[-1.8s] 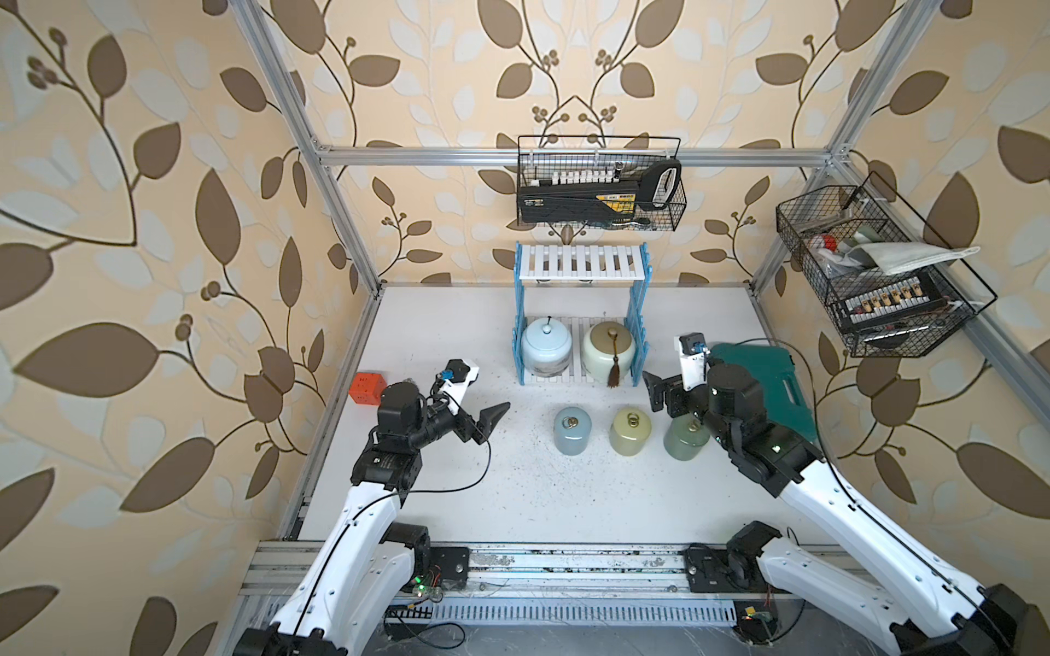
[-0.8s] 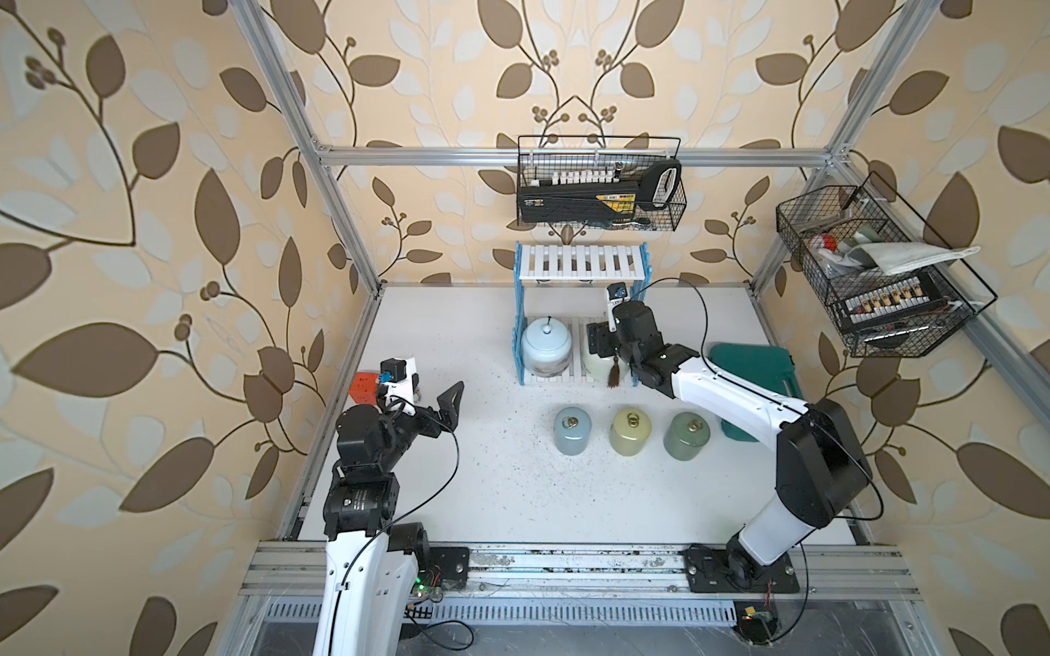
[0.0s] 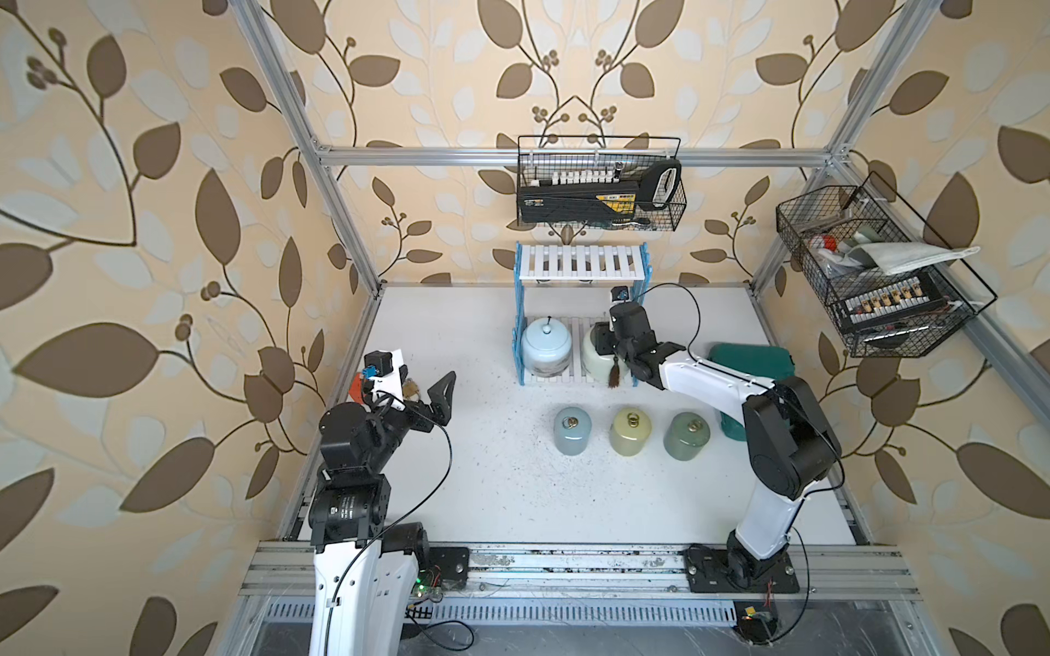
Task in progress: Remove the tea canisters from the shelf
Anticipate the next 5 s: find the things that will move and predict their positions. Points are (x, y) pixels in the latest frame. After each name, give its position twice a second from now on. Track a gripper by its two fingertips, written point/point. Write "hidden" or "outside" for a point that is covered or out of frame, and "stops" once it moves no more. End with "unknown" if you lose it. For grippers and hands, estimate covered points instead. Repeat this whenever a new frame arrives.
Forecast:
cream tea canister with tassel: (609, 351) (604, 351) (600, 351) (593, 352) (563, 360) (528, 379) (507, 397) (503, 412) (505, 421) stops
robot's right gripper: (596, 328)/(617, 326) (600, 323)/(606, 322) (595, 329)/(601, 328) (590, 329)/(596, 327) (554, 329)/(560, 326) (512, 355)/(517, 351) (490, 372)/(495, 367) (491, 392)/(496, 388) (492, 399)/(496, 395) (483, 399)/(499, 385) (493, 386)/(520, 364)

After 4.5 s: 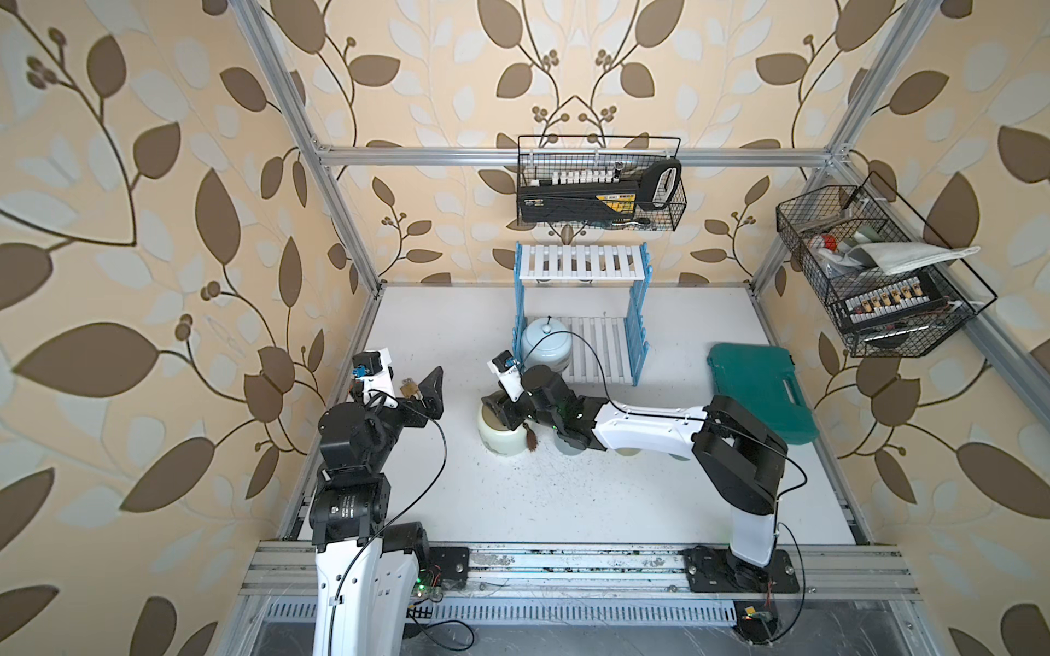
robot's left gripper: (393, 370)/(440, 369) (400, 369)/(447, 371) (426, 347)/(469, 357) (465, 323)/(503, 339) (498, 311)/(533, 326) (517, 326)/(549, 337) (530, 321)/(550, 329) (540, 327)/(553, 332) stops
robot's right gripper: (483, 399)/(499, 385) (493, 386)/(520, 364) (532, 380)/(569, 356) (597, 368)/(638, 348) (668, 373)/(717, 359) (680, 385)/(730, 372) (691, 383)/(744, 373) stops

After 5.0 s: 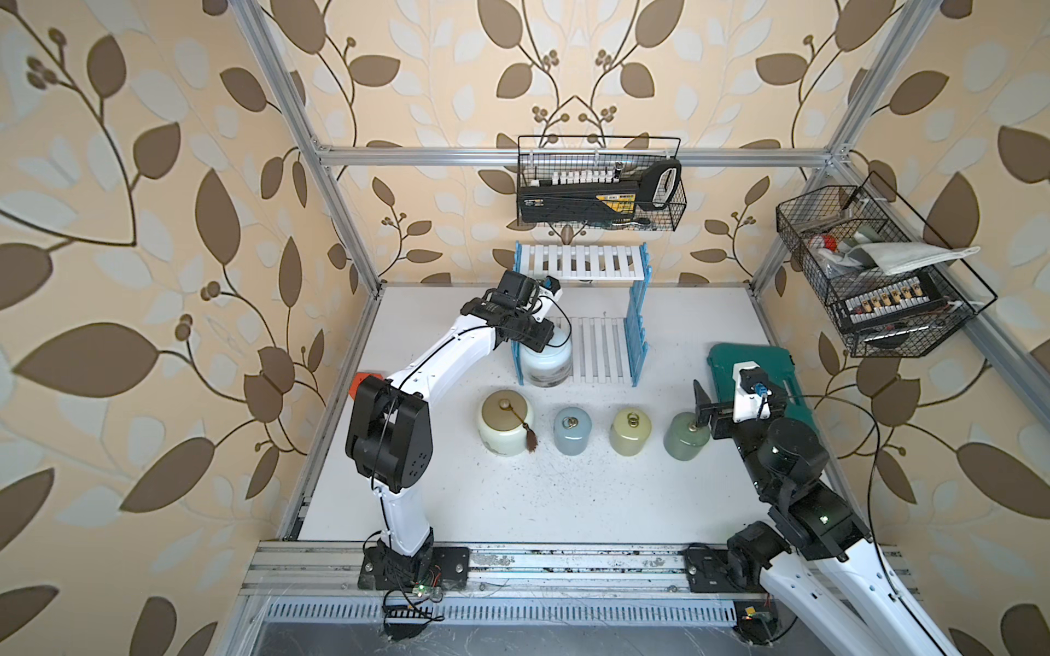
large pale blue tea canister: (546, 353) (522, 341) (497, 330) (446, 361) (427, 403) (431, 412) (435, 421) stops
robot's left gripper: (545, 331)/(551, 334) (541, 307)/(547, 311) (495, 301)/(502, 306) (443, 335)/(451, 338) (418, 375)/(426, 376) (417, 396)/(425, 396) (423, 398)/(430, 399) (417, 393)/(438, 394) (403, 375)/(445, 376) (399, 347)/(441, 346) (410, 363)/(448, 359)
robot's right gripper: (696, 382)/(749, 374) (696, 382)/(749, 374) (694, 384)/(746, 376) (694, 383)/(747, 374) (696, 382)/(749, 374) (699, 382)/(752, 374) (699, 382)/(753, 374) (700, 381)/(754, 374) (693, 381)/(745, 374) (682, 363)/(732, 360) (690, 354)/(737, 356)

